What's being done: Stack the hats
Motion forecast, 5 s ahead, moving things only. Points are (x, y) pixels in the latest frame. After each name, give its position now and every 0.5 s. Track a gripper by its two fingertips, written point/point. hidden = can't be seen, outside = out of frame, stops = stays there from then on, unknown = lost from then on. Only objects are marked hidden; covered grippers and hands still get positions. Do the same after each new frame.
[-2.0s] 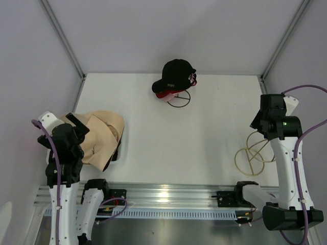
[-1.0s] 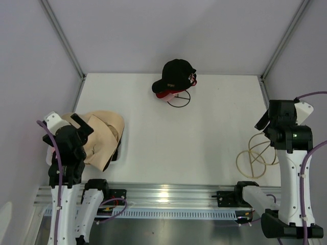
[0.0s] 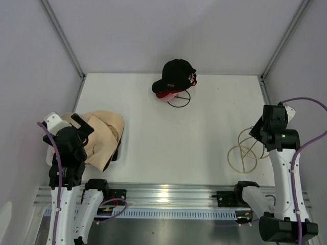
gold wire hat stand: (248, 150) (222, 137) (193, 135) (174, 139) stops
pink bucket hat: (72, 142) (72, 142) (72, 142) (72, 142) hidden hidden (72, 132) (97, 113) (124, 104) (139, 87) (149, 94)
beige bucket hat with black lining: (97, 141) (97, 141) (97, 141) (97, 141) (97, 141) (97, 141) (98, 140) (105, 142) (111, 143) stops
robot's left gripper: (65, 134)/(82, 121) (65, 134)/(83, 120) (66, 134)/(84, 121) (68, 134)/(85, 121) (62, 141)/(76, 124) (50, 150)/(60, 133) (66, 146)/(68, 144) (75, 103)/(75, 103) (116, 84)/(116, 84) (123, 65)/(123, 65) (142, 71)/(142, 71)
robot's right gripper: (255, 133)/(264, 138) (222, 118)/(231, 120) (183, 118)/(191, 117) (165, 129)/(180, 125) (194, 98)/(215, 97) (190, 106)/(208, 106) (186, 90)/(203, 89) (179, 70)/(195, 71) (190, 77)/(205, 80) (180, 89)/(192, 85) (166, 99)/(175, 84)

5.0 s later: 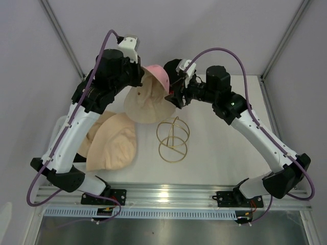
gold wire hat stand: (173, 139) (173, 139) (173, 139) (173, 139) (173, 140) (179, 146) hidden hidden hidden hidden hidden
pink bucket hat: (150, 95) (156, 102) (152, 99) (154, 112) (165, 117) (177, 133) (190, 145) (194, 150) stops
robot's left gripper: (144, 72)/(144, 72) (146, 92)/(146, 92) (138, 93)/(138, 93) (144, 105)/(144, 105) (168, 125)/(168, 125) (186, 137)/(186, 137) (201, 157)/(201, 157) (207, 162)/(207, 165) (208, 150)/(214, 172) (148, 104)/(167, 109) (139, 120)/(155, 117)
robot's right gripper: (166, 97)/(172, 85) (175, 91)/(177, 90) (174, 86)/(174, 86) (174, 94)/(174, 94) (186, 103)/(187, 102) (195, 115)/(211, 114) (206, 125)/(222, 131) (226, 121)/(240, 131) (222, 114)/(234, 123) (218, 123)/(226, 130) (211, 133)/(212, 133)

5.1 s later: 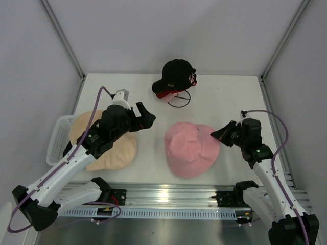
pink bucket hat: (192, 149) (188, 144) (185, 142) (177, 134) stops
beige bucket hat with black lining: (111, 142) (111, 142) (111, 142) (111, 142) (111, 142) (111, 142) (112, 142) (114, 141) (115, 140) (117, 121) (117, 95)
robot's left gripper: (138, 119)/(154, 116) (138, 119)/(154, 116) (156, 128)/(167, 133) (160, 139)/(169, 147) (156, 141)/(167, 147) (116, 116)/(135, 116) (90, 125)/(106, 118) (106, 124)/(119, 123) (118, 122)/(118, 122) (112, 100)/(112, 100) (99, 72)/(99, 72)
robot's right gripper: (212, 134)/(212, 134) (210, 143)/(210, 143) (204, 133)/(204, 133) (193, 122)/(193, 122) (190, 111)/(192, 111) (191, 112)/(204, 116) (214, 94)/(230, 97) (208, 95)/(223, 98) (208, 89)/(223, 91) (205, 86)/(218, 87) (159, 92)/(167, 79)

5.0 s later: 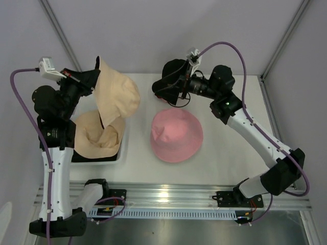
beige bucket hat with black lining: (117, 93) (110, 87) (112, 84) (144, 76) (187, 80) (175, 112) (171, 126) (175, 128) (176, 127) stops
robot's left gripper: (98, 69)/(98, 69) (93, 61)/(93, 61) (95, 64)/(95, 64) (127, 61)/(127, 61) (168, 73)/(168, 73) (150, 106)/(150, 106) (140, 124)/(140, 124) (131, 124)/(138, 120) (143, 121)/(151, 118) (145, 117)/(152, 116) (151, 118)/(154, 116)
robot's right gripper: (156, 92)/(162, 79) (125, 103)/(134, 95) (126, 87)/(126, 87) (157, 67)/(157, 67) (208, 70)/(208, 70) (186, 102)/(186, 102) (168, 120)/(168, 120) (159, 132)/(169, 117) (188, 100)/(208, 88) (196, 105)/(210, 108) (192, 108)/(204, 111)

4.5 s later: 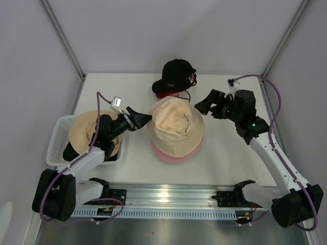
beige bucket hat with black lining: (176, 127) (178, 127) (177, 127) (177, 126) (177, 127) (175, 125) (174, 126) (174, 133) (174, 137) stops
robot's left gripper: (146, 118)/(152, 116) (151, 119)/(154, 117) (151, 117)/(151, 117) (151, 118)/(151, 118) (151, 119)/(151, 119) (149, 120)/(149, 120) (145, 124)/(145, 124) (151, 131)/(151, 131) (150, 130)/(150, 130) (151, 131)/(151, 131) (132, 116)/(146, 113)
robot's right gripper: (196, 105)/(209, 108) (192, 109)/(204, 112) (193, 111)/(204, 116) (198, 121)/(206, 128) (199, 120)/(202, 123) (201, 121)/(201, 121) (200, 119)/(200, 119) (201, 126)/(201, 126) (200, 136)/(200, 136) (199, 137)/(199, 137) (207, 113)/(222, 119)

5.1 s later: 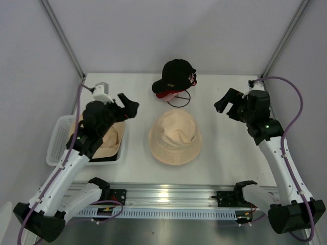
black bucket hat with beige lining: (97, 134) (97, 134) (96, 134) (105, 114) (139, 80) (191, 80) (214, 105) (199, 113) (185, 118) (175, 126) (176, 127)
robot's left gripper: (121, 107)/(137, 104) (114, 118)/(130, 117) (121, 129)/(125, 128) (119, 120)/(119, 120) (130, 48)/(130, 48) (199, 54)/(199, 54) (215, 81)/(215, 81) (183, 94)/(183, 94) (163, 107)/(163, 107) (151, 125)/(151, 125) (151, 132)/(151, 132)
robot's right gripper: (215, 105)/(231, 111) (211, 102)/(226, 107) (209, 101)/(224, 105) (206, 101)/(220, 105) (198, 83)/(209, 86) (213, 85)/(221, 94) (234, 87)/(245, 95) (222, 92)/(234, 99) (216, 99)/(229, 107) (207, 106)/(220, 113) (208, 123)/(214, 133)

